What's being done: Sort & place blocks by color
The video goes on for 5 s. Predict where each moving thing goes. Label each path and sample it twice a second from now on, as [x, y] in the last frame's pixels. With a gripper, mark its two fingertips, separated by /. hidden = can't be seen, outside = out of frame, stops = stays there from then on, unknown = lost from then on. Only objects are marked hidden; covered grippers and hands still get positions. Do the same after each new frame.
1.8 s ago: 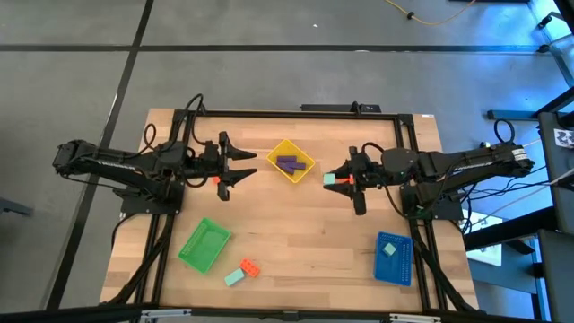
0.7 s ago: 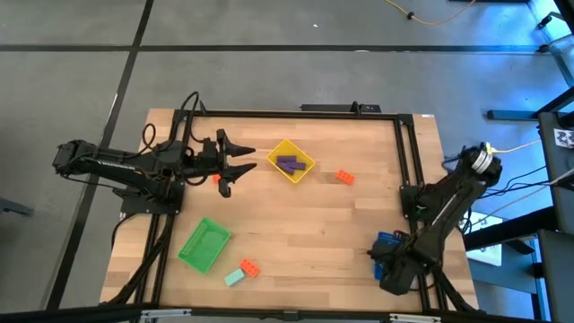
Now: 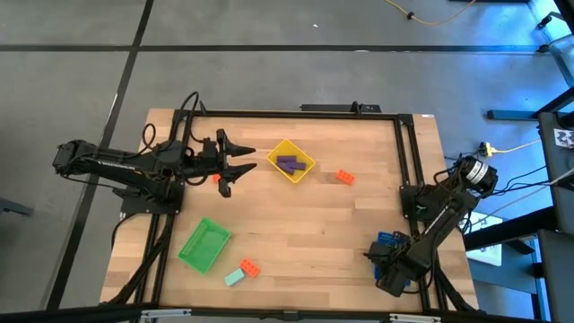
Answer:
robot's left gripper: [256, 151]/[257, 164] [255, 150]/[257, 163] [256, 157]/[255, 170] [256, 157]/[255, 169] [256, 157]/[255, 169] [256, 157]/[255, 169] [256, 157]/[255, 169] [256, 157]/[255, 169] [256, 158]/[255, 170] [256, 166]/[255, 178] [254, 194]/[252, 206]
robot's right gripper: [385, 269]/[388, 258] [392, 268]/[395, 251] [330, 214]/[334, 200] [311, 171]/[310, 156] [310, 169]/[308, 154] [310, 170]/[308, 155] [310, 171]/[308, 155] [310, 171]/[308, 154] stops

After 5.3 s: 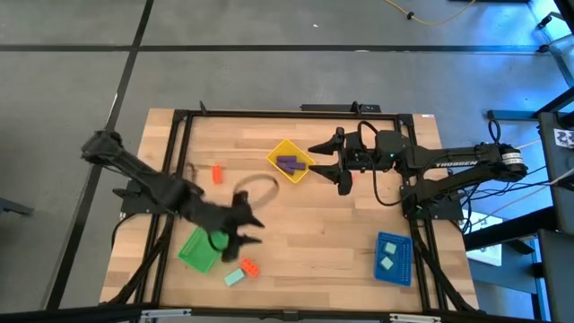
teal rectangular block: [234, 277] hidden hidden hidden hidden hidden hidden hidden hidden [246, 238] [249, 186]
robot's left gripper: [264, 228]/[263, 242] [254, 268]/[255, 281] [238, 269]/[241, 281] [235, 268]/[238, 280] [236, 267]/[240, 279] [239, 270]/[243, 281] [238, 271]/[241, 282] [238, 273]/[240, 281] [238, 274]/[240, 282] [250, 246]/[251, 254] [249, 168]/[251, 177]

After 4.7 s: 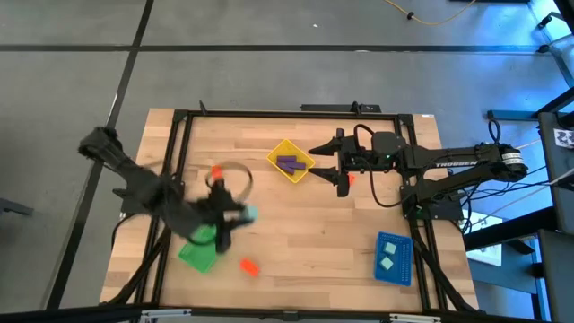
teal rectangular block: [248, 214] [249, 168] [251, 167] [253, 166] [258, 165] [279, 159] [289, 161] [290, 168] [293, 168] stops
robot's left gripper: [253, 211]/[254, 219] [253, 164]/[254, 173] [258, 163]/[257, 171] [258, 161]/[257, 169] [258, 160]/[257, 167] [284, 155]/[284, 163] [291, 157]/[292, 164] [293, 164]/[292, 172] [297, 163]/[296, 171] stops
robot's right gripper: [308, 169]/[309, 152] [309, 171]/[308, 154] [309, 171]/[308, 154] [309, 172]/[308, 154] [309, 172]/[308, 154] [309, 172]/[308, 154] [309, 171]/[308, 154] [301, 183]/[300, 169] [297, 182]/[297, 163] [293, 184]/[291, 165] [292, 178]/[292, 170]

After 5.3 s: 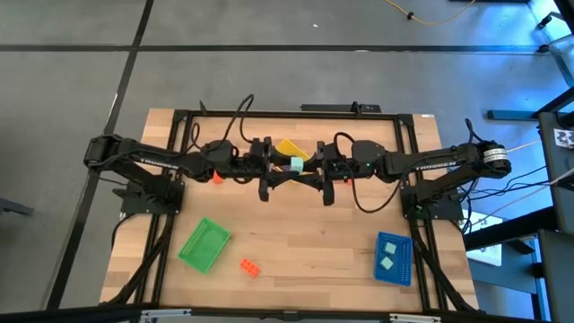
teal rectangular block: [297, 167] [323, 163] [337, 160] [349, 194] [372, 236] [390, 257] [387, 254] hidden hidden [387, 257] [387, 257]
robot's left gripper: [299, 161]/[299, 173] [267, 146]/[267, 159] [252, 152]/[252, 165] [252, 151]/[252, 164] [252, 151]/[252, 164] [252, 151]/[252, 164] [252, 151]/[252, 164] [251, 150]/[252, 164] [251, 152]/[250, 165] [245, 155]/[242, 168] [246, 156]/[243, 168]
robot's right gripper: [292, 178]/[292, 170] [316, 177]/[316, 169] [334, 168]/[334, 160] [338, 188]/[337, 182] [394, 265]/[394, 259] [400, 268]/[404, 262] [395, 265]/[399, 259] [391, 262]/[397, 254] [386, 270]/[391, 260] [334, 192]/[337, 181] [327, 169]/[330, 154]

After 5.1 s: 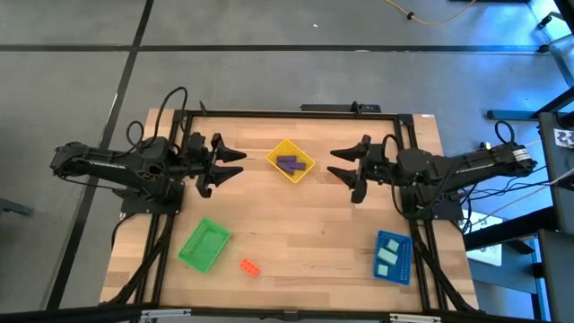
orange toy brick: hidden [217, 174] hidden hidden [217, 174] [217, 174] [218, 174] [229, 168] [241, 161] [250, 156] [250, 158]
robot's left gripper: [246, 156]/[243, 168] [245, 143]/[248, 152] [211, 171]/[222, 172] [209, 172]/[221, 172] [211, 175]/[222, 175] [212, 178]/[223, 177] [212, 179]/[223, 178] [216, 175]/[223, 176] [240, 160]/[244, 163] [252, 161]/[251, 167] [252, 163]/[251, 169]

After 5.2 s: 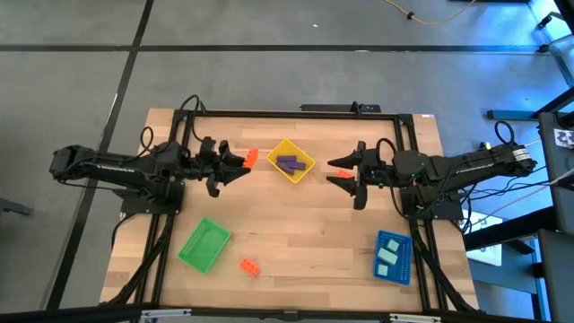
orange toy brick: [250, 159] [251, 166] [254, 188] hidden hidden hidden hidden [212, 238] stops
robot's left gripper: [252, 163]/[251, 169] [252, 167]/[250, 173] [253, 189]/[251, 196] [219, 246]/[218, 254] [208, 244]/[206, 253] [207, 236]/[204, 243] [210, 231]/[206, 240] [208, 225]/[202, 238] [238, 175]/[239, 190] [249, 163]/[247, 176] [252, 164]/[250, 177]

